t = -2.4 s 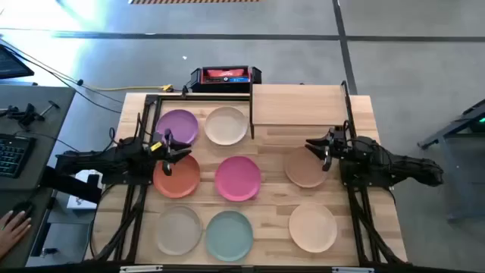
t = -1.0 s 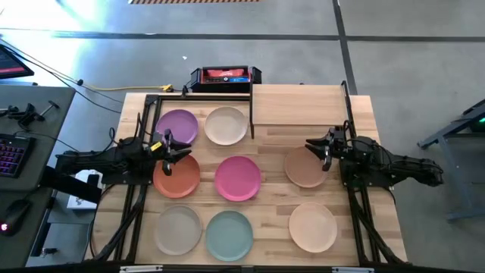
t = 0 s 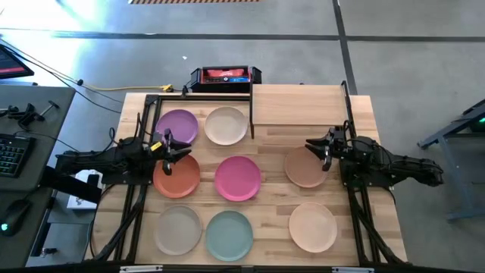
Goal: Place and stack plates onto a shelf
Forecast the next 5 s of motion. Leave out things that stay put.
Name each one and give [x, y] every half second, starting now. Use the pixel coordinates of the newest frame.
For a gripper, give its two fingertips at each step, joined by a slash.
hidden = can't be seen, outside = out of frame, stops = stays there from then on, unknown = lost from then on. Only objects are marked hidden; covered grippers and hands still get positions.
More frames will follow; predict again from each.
robot's left gripper: [191, 146]/[192, 150] [188, 140]/[188, 145] [175, 121]/[176, 125] [171, 119]/[171, 122] [159, 108]/[158, 111] [166, 104]/[166, 108] [179, 109]/[180, 113] [193, 126]/[194, 130] [200, 139]/[202, 143] [204, 145]/[206, 149] [205, 146]/[206, 150]
robot's right gripper: [305, 145]/[306, 141] [305, 145]/[306, 141] [305, 145]/[306, 141] [306, 142]/[307, 139] [321, 138]/[320, 134] [344, 130]/[342, 124] [313, 142]/[313, 139] [301, 154]/[303, 152] [293, 169]/[296, 166] [292, 178]/[295, 176] [289, 182]/[293, 179]

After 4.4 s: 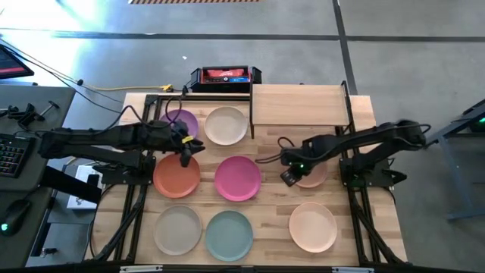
tan pink plate: [306, 167] [306, 167] [306, 167] [306, 167] [307, 171] [303, 169] [301, 159] [303, 136] [305, 114] [312, 105] [321, 105]
robot's right gripper: [292, 178]/[296, 175] [289, 182]/[292, 179] [288, 182]/[291, 179] [290, 182]/[291, 181] [291, 186]/[292, 186] [289, 182]/[289, 182] [291, 171]/[291, 171] [286, 147]/[286, 147] [296, 123]/[296, 123] [314, 122]/[314, 122] [314, 120]/[314, 120]

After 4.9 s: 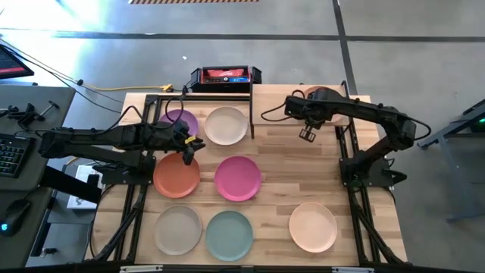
robot's left gripper: [203, 141]/[205, 145] [203, 141]/[205, 145] [203, 141]/[205, 145] [204, 143]/[206, 147] [191, 162]/[194, 165] [185, 184]/[185, 188] [182, 198]/[181, 203] [186, 206]/[185, 211] [188, 205]/[187, 210] stops
robot's right gripper: [315, 120]/[315, 120] [314, 119]/[314, 119] [312, 119]/[313, 117] [306, 119]/[308, 117] [296, 140]/[298, 138] [291, 153]/[294, 150] [285, 163]/[287, 161] stops

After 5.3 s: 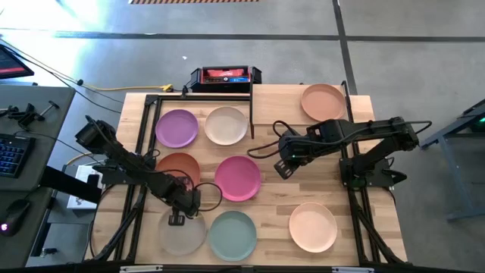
grey plate: [183, 231] [191, 218] [214, 197] [240, 174] [246, 164] [246, 162] [246, 163] [248, 164] [252, 165] [264, 167] [280, 149]
robot's left gripper: [185, 206]/[185, 206] [190, 193]/[190, 193] [210, 170]/[210, 170] [228, 152]/[228, 152] [232, 144]/[232, 144] [232, 144]/[232, 144] [232, 144]/[233, 145] [233, 146]/[234, 147] [235, 147]/[237, 151] [238, 145]/[240, 149] [223, 140]/[225, 145]
robot's right gripper: [285, 163]/[287, 161] [285, 164]/[287, 161] [288, 164]/[290, 161] [281, 159]/[284, 155] [271, 156]/[275, 152] [268, 157]/[272, 154] [270, 155]/[270, 155] [272, 156]/[272, 156] [276, 156]/[276, 156] [284, 154]/[284, 154] [302, 136]/[302, 136]

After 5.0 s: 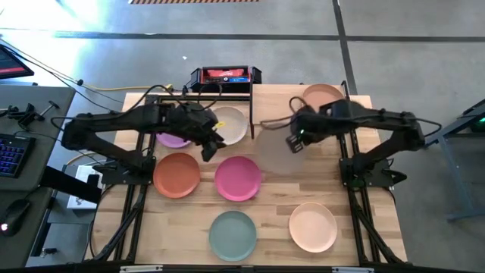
grey plate: [280, 149] [294, 119] [306, 100] [308, 100] [316, 97] [321, 95] [322, 97] [322, 99] stops
robot's left gripper: [223, 140]/[225, 145] [209, 139]/[211, 145] [208, 132]/[210, 138] [208, 131]/[210, 137] [208, 130]/[210, 136] [207, 126]/[209, 132] [206, 124]/[208, 130] [206, 122]/[208, 128] [206, 122]/[208, 128] [206, 122]/[208, 128] [197, 132]/[199, 137]
robot's right gripper: [302, 136]/[302, 136] [318, 111]/[318, 111] [331, 99]/[331, 99] [332, 101]/[332, 101] [336, 110]/[336, 110] [338, 113]/[338, 113] [340, 113]/[340, 113] [338, 113]/[338, 113] [337, 112]/[339, 114] [333, 114]/[335, 117] [316, 129]/[319, 132]

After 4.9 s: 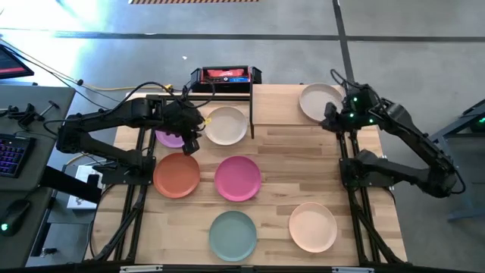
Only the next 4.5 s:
pale peach plate: [313, 227] [313, 227] [313, 227] [313, 227] [313, 227] [313, 227] [313, 227] [313, 227] [310, 229] [303, 225]
robot's left gripper: [199, 129]/[201, 135] [190, 146]/[192, 151] [187, 158]/[189, 163] [193, 164]/[195, 169] [192, 165]/[195, 170] [193, 163]/[196, 167] [197, 162]/[200, 166] stops
robot's right gripper: [318, 125]/[321, 127] [306, 146]/[309, 147] [299, 181]/[303, 180] [302, 200]/[304, 196] [301, 206]/[302, 202] [300, 204]/[300, 199] [302, 209]/[301, 204] [305, 206]/[304, 202] [306, 207]/[306, 206] [307, 206]/[307, 206]

